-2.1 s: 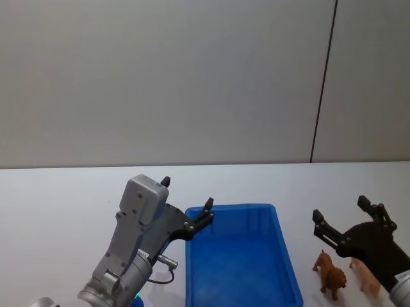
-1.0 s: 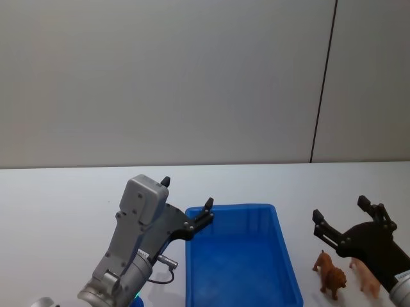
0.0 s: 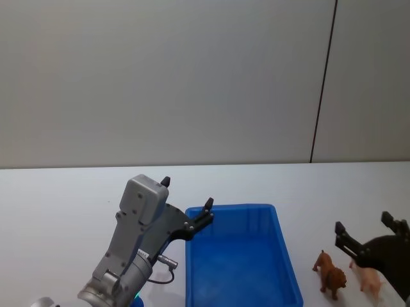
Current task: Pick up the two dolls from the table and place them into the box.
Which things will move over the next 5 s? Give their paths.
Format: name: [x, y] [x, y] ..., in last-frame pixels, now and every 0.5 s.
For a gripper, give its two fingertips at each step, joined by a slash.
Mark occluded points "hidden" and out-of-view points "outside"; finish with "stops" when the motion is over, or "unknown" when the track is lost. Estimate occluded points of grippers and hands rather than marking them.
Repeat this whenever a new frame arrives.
pink toy pig: [365, 272] [365, 272] [365, 272] [365, 272] [365, 272] [363, 269] [355, 244] [316, 259] [278, 275] [247, 287] [248, 287]
robot's right gripper: [339, 227]/[383, 217] [355, 241]/[400, 233] [357, 258]/[400, 249] [350, 275]/[391, 266] [352, 285]/[383, 278] [361, 280]/[374, 276] [352, 256]/[365, 251] [322, 243]/[335, 236] [275, 245]/[286, 237] [239, 259]/[266, 237] [253, 253]/[289, 230]

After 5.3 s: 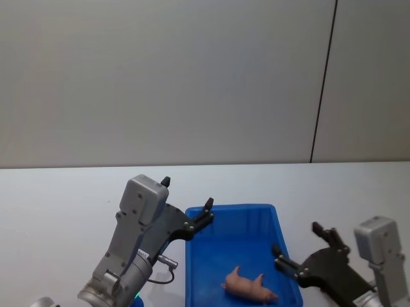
pink toy pig: [248, 287] [248, 287] [248, 287] [248, 287] [248, 287] [242, 290] [236, 292] [232, 294] stops
brown toy lion: [330, 274] [330, 274] [330, 274] [331, 273] [328, 266] [293, 264] [259, 262] [240, 257] stops
robot's left gripper: [166, 180]/[207, 200] [166, 180]/[207, 200] [166, 180]/[207, 200] [166, 180]/[207, 200] [166, 180]/[207, 200] [166, 180]/[207, 200] [166, 180]/[207, 200] [166, 180]/[207, 200] [166, 180]/[207, 200] [161, 184]/[202, 204] [142, 201]/[183, 219]
robot's right gripper: [274, 247]/[313, 227] [305, 254]/[346, 236] [320, 269]/[360, 253] [325, 275]/[350, 265] [325, 265]/[339, 259] [309, 234]/[324, 227] [273, 226]/[291, 214] [266, 235]/[301, 216] [296, 237]/[336, 221] [320, 238]/[363, 226] [329, 239]/[372, 227]

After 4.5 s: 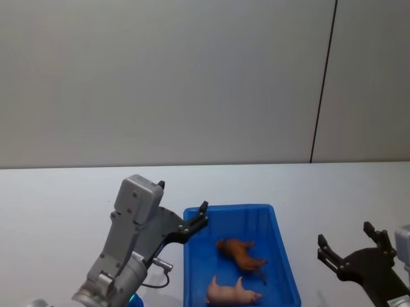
blue ball: [131, 304] [131, 304] [131, 304] [131, 304] [131, 304] [131, 305] [132, 304] [135, 284] [149, 248] [190, 221] [225, 245]
robot's left gripper: [161, 184]/[202, 204] [142, 201]/[183, 219] [127, 220]/[167, 239] [122, 239]/[159, 261] [121, 267]/[155, 290] [121, 294]/outside [124, 302]/outside [128, 280]/[139, 288] [142, 240]/[151, 246] [186, 213]/[191, 218] [217, 194]/[236, 215]
robot's right gripper: [320, 238]/[363, 226] [329, 239]/[372, 227] [331, 239]/[375, 228] stops

